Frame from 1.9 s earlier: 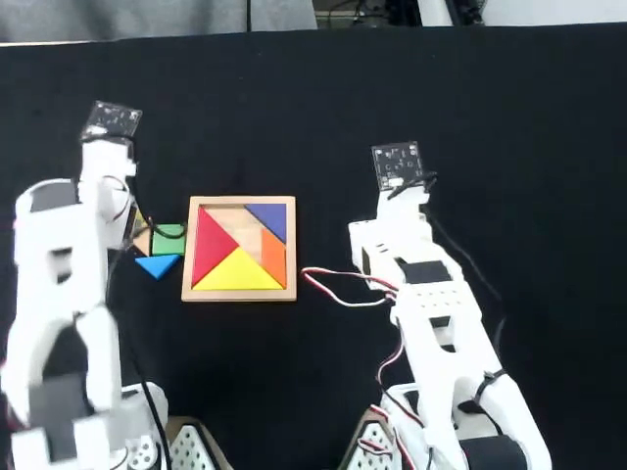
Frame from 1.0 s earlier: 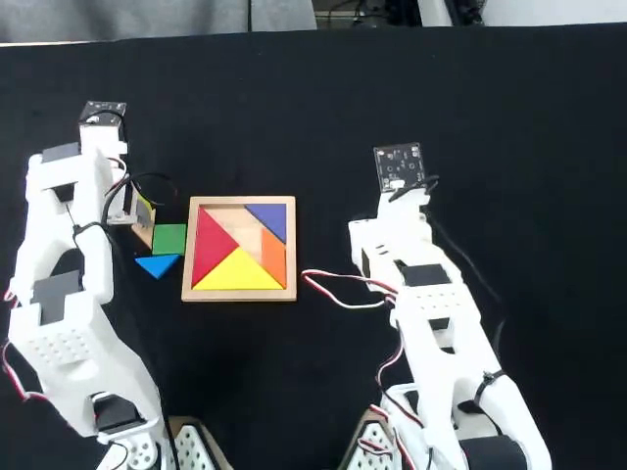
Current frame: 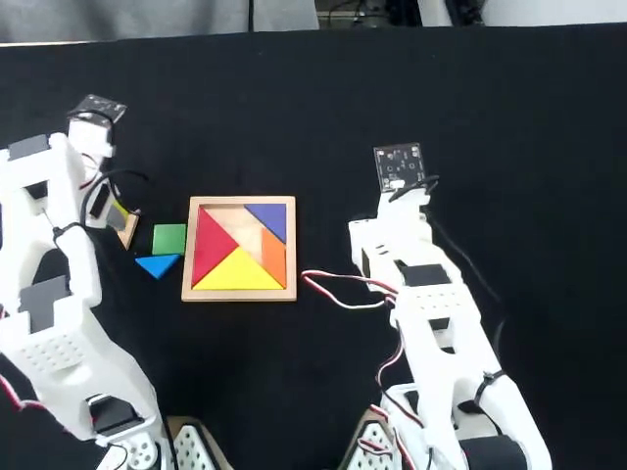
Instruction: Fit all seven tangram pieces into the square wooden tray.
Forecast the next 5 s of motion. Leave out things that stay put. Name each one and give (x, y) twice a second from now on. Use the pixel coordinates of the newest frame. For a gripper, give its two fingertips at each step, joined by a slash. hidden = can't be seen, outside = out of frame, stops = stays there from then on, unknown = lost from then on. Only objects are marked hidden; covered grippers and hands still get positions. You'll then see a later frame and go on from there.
small tan triangle: (126, 228) (124, 227) (124, 227) (124, 227) (123, 225) (114, 212) (143, 227) hidden (254, 241) stops
left gripper: (104, 216)/(125, 227) (116, 222)/(140, 240) (116, 222)/(141, 240) (117, 221)/(143, 239) (116, 218)/(138, 233) (106, 206)/(131, 216) (146, 224)/(173, 227) (217, 237)/(244, 240) (240, 238)/(266, 241) (242, 238)/(271, 242) (226, 213)/(261, 214)
right gripper: (361, 219)/(369, 217) (361, 219)/(369, 217) (360, 219)/(369, 217) (360, 219)/(368, 217) (360, 219)/(368, 217) (360, 219)/(368, 217) (362, 219)/(371, 217) (374, 218)/(383, 217) stops

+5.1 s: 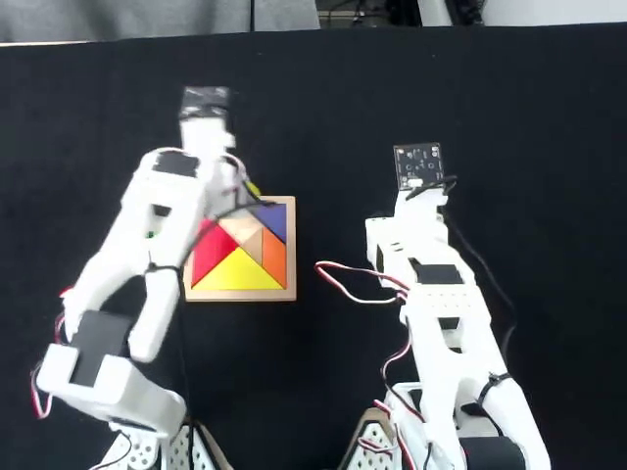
green square: (168, 239) hidden (168, 239) (168, 239) (168, 239) (168, 239) (164, 239) (152, 240) (147, 240) (149, 238) (216, 214)
left gripper: (221, 207)/(259, 207) (217, 227)/(256, 229) (196, 208)/(236, 207) (153, 220)/(202, 218) (142, 232)/(196, 233) (138, 236)/(191, 239) (132, 237)/(183, 241) (128, 236)/(173, 244) (129, 236)/(168, 248) (132, 234)/(167, 249) (203, 206)/(229, 228)

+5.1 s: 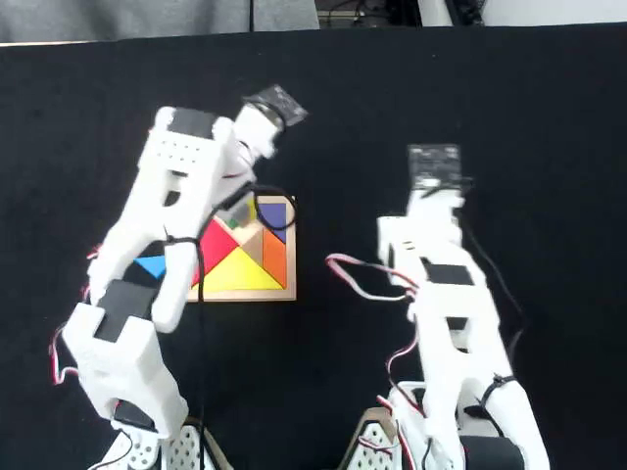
green square: (233, 209) (241, 218) (241, 220) (241, 222) stops
left gripper: (220, 199)/(245, 223) (229, 209)/(253, 232) (229, 210)/(253, 235) (229, 211)/(254, 237) (229, 211)/(254, 239) (229, 211)/(255, 241) (226, 208)/(251, 236) (223, 205)/(246, 232) (222, 205)/(245, 230) (223, 207)/(246, 233) (225, 210)/(247, 236)

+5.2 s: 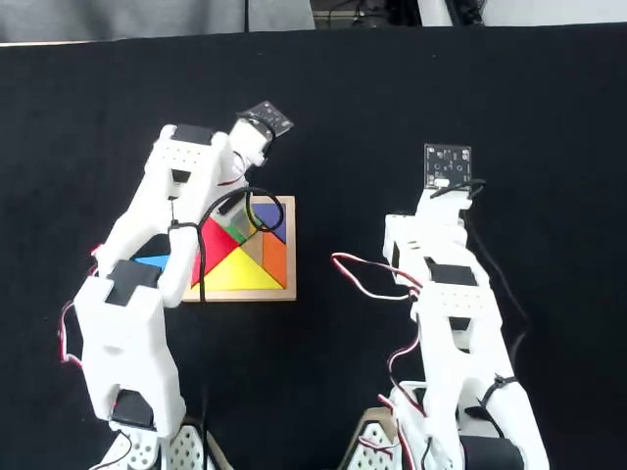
left gripper: (225, 211)/(248, 237) (213, 205)/(235, 229) (201, 199)/(221, 221) (148, 183)/(174, 203) (130, 221)/(143, 261) (136, 237)/(147, 278) (146, 250)/(155, 289) (150, 253)/(159, 292) (151, 253)/(160, 290) (151, 251)/(159, 287) (149, 249)/(156, 280)

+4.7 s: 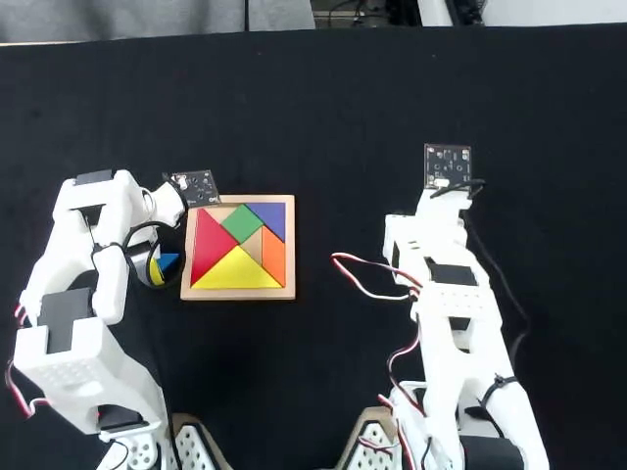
small blue triangle: (159, 262) (160, 260) (161, 259) (162, 257) (162, 256) (178, 237) (203, 205) (217, 198) (220, 209) stops
left gripper: (150, 251)/(159, 285) (149, 248)/(155, 277) (154, 249)/(161, 285) (158, 248)/(164, 284) (161, 246)/(167, 279) (180, 226)/(184, 256) (210, 193)/(210, 221) (217, 188)/(216, 216) (218, 198)/(217, 227) (201, 198)/(202, 226) (201, 192)/(201, 218)

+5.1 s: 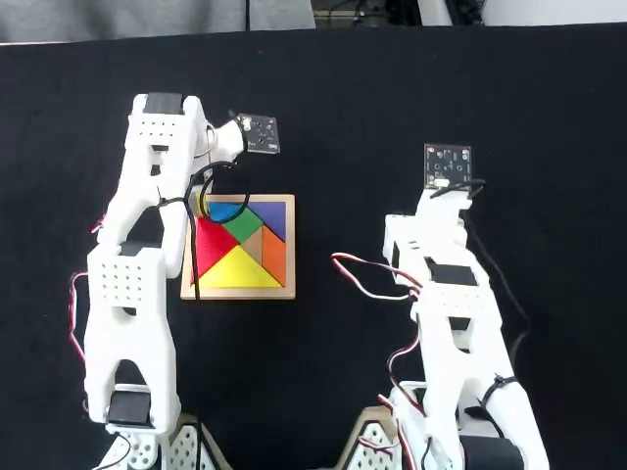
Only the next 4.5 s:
left gripper: (202, 191)/(202, 216) (198, 182)/(198, 206) (161, 114)/(163, 123) (77, 113)/(93, 113) (72, 201)/(82, 201) (118, 231)/(127, 230) (138, 264)/(147, 264) (141, 299)/(150, 299) (142, 306)/(151, 306) (142, 306)/(151, 306)
right gripper: (396, 214)/(405, 214) (394, 214)/(403, 214) (396, 209)/(404, 209) (418, 197)/(427, 197) (440, 202)/(449, 202) (421, 217)/(429, 216) (402, 255)/(411, 254) (395, 299)/(403, 297) (393, 305)/(402, 303) (393, 305)/(402, 303)

